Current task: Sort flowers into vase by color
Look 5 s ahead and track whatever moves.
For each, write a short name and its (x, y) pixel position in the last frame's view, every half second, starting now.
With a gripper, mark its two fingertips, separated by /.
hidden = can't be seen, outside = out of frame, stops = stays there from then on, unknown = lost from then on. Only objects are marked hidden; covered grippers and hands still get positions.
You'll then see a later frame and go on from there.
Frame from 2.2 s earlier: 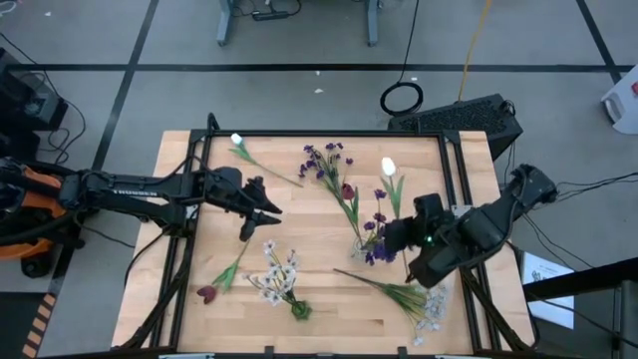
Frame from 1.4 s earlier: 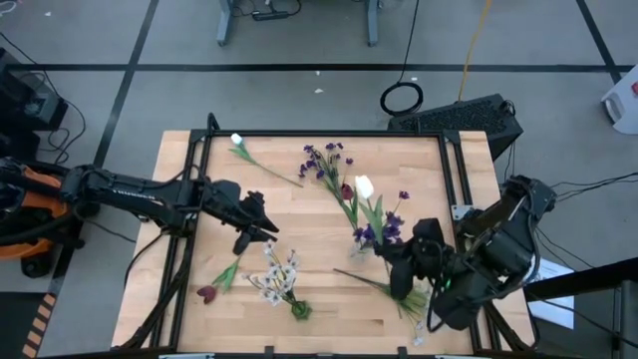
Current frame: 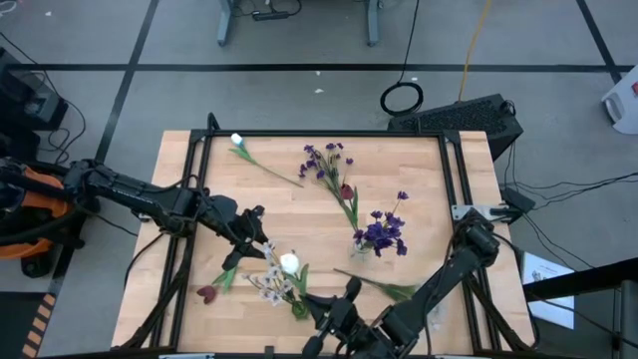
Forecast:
white tulip: (298, 284) (278, 286) (285, 289) (284, 292) (285, 295) (287, 294) (293, 286) (291, 286) (286, 288) stops
robot's left gripper: (273, 249)/(269, 258) (273, 249)/(269, 258) (273, 249)/(269, 258) (273, 249)/(269, 258) (273, 249)/(269, 258) (273, 249)/(269, 258) (273, 249)/(269, 258) (269, 252)/(266, 261) (266, 253)/(263, 262) (252, 245)/(253, 253) (235, 245)/(240, 251)
robot's right gripper: (300, 292)/(300, 292) (278, 287)/(278, 287) (282, 288)/(282, 288) (283, 296)/(283, 296) (284, 299)/(285, 298) (287, 300)/(288, 297) (287, 304)/(292, 292) (288, 314)/(292, 298) (295, 307)/(300, 292) (322, 302)/(330, 293) (340, 314)/(349, 305)

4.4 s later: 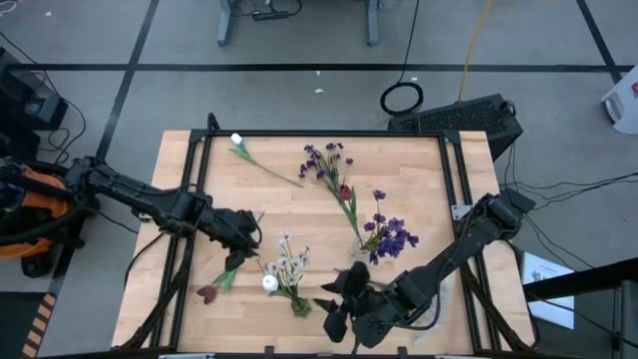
dark red tulip: (228, 269) (228, 269) (228, 269) (228, 269) (228, 269) (228, 269) (228, 269) (228, 269) (228, 268) (236, 260) (257, 241)
robot's left gripper: (258, 248)/(258, 256) (235, 245)/(239, 252) (233, 250)/(238, 257) (231, 257)/(235, 264) (235, 260)/(231, 269) (251, 261)/(246, 269) (240, 248)/(231, 250) (241, 260)/(232, 260) (237, 261)/(232, 261) (237, 252)/(236, 252) (252, 236)/(251, 237)
robot's right gripper: (315, 300)/(322, 288) (338, 311)/(347, 303) (350, 328)/(358, 318) (361, 339)/(368, 328) (358, 334)/(366, 324) (352, 322)/(361, 316) (347, 315)/(356, 310) (347, 316)/(356, 310) (346, 316)/(356, 311) (358, 319)/(361, 317) (393, 298)/(393, 298)

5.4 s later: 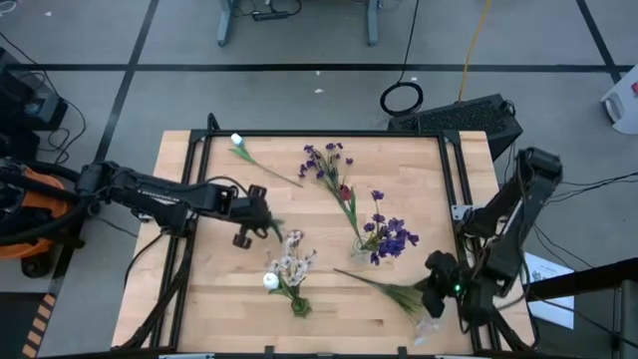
dark red tulip: (273, 225) (291, 210) (309, 195) (338, 208) (347, 221) (348, 228) (346, 228) (346, 231) (344, 233) stops
robot's left gripper: (265, 220)/(265, 220) (307, 176)/(308, 177) (316, 193)/(316, 194) (345, 211)/(345, 212) (354, 225)/(354, 226) (353, 226)/(353, 232) (355, 219)/(356, 228) (353, 224)/(353, 233) (341, 222)/(341, 231) (331, 220)/(330, 230) (302, 190)/(302, 193)

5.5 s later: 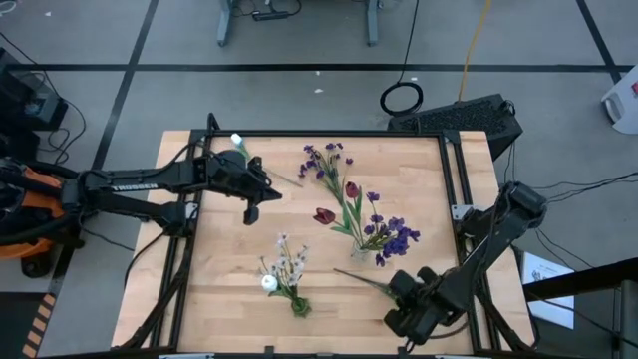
bluish-white flower bunch: (408, 299) (408, 299) (408, 299) (415, 280) (422, 260) (406, 257) (403, 262) (402, 264) stops
robot's right gripper: (398, 301)/(398, 301) (381, 291)/(386, 286) (381, 295)/(386, 283) (389, 298)/(389, 294) (412, 270)/(411, 270) (402, 271)/(401, 271) (402, 278)/(395, 274) (414, 280)/(415, 272) (394, 305)/(400, 304) (393, 295)/(401, 295) (389, 294)/(397, 294)

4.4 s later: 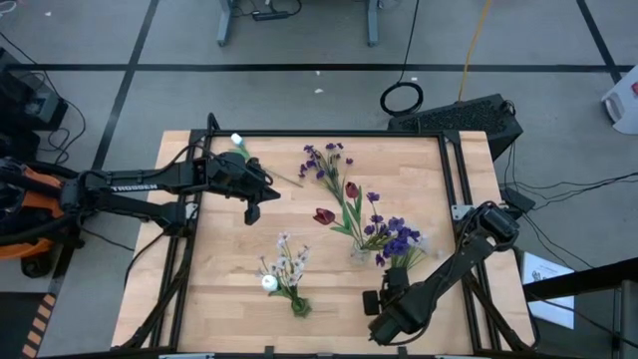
bluish-white flower bunch: (402, 264) (398, 263) (396, 262) (397, 262) (382, 262) (367, 261) (352, 260) (317, 269) (281, 277) (271, 283) (277, 287)
robot's left gripper: (279, 196)/(279, 196) (278, 196)/(278, 196) (278, 196)/(278, 196) (278, 199)/(278, 199) (278, 199)/(278, 199) (278, 210)/(278, 211) (276, 216)/(276, 216) (252, 212)/(252, 212) (240, 210)/(240, 210) stops
robot's right gripper: (391, 298)/(399, 297) (388, 296)/(396, 295) (388, 297)/(389, 297) (414, 309)/(414, 309) (420, 334)/(420, 334) (391, 324)/(391, 324) (351, 294)/(351, 294) (305, 304)/(305, 304) (281, 297)/(281, 297) stops

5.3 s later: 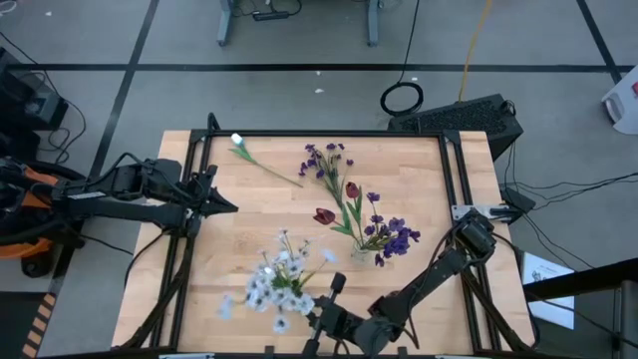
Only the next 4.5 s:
bluish-white flower bunch: (280, 290) (282, 277) (282, 276) (285, 290) (289, 294) stops
robot's left gripper: (238, 209)/(238, 210) (238, 209)/(238, 210) (238, 209)/(238, 210) (238, 210)/(238, 210) (238, 210)/(238, 210) (239, 205)/(239, 205) (245, 184)/(247, 186) (249, 179)/(257, 183) (236, 169)/(245, 166) (246, 166)/(255, 161)
robot's right gripper: (289, 296)/(289, 296) (292, 293)/(292, 293) (292, 290)/(293, 289) (299, 297)/(302, 291) (307, 301)/(311, 292) (359, 315)/(362, 312) (412, 308)/(412, 308) (419, 284)/(419, 284) (422, 244)/(422, 244) (422, 245)/(422, 245)

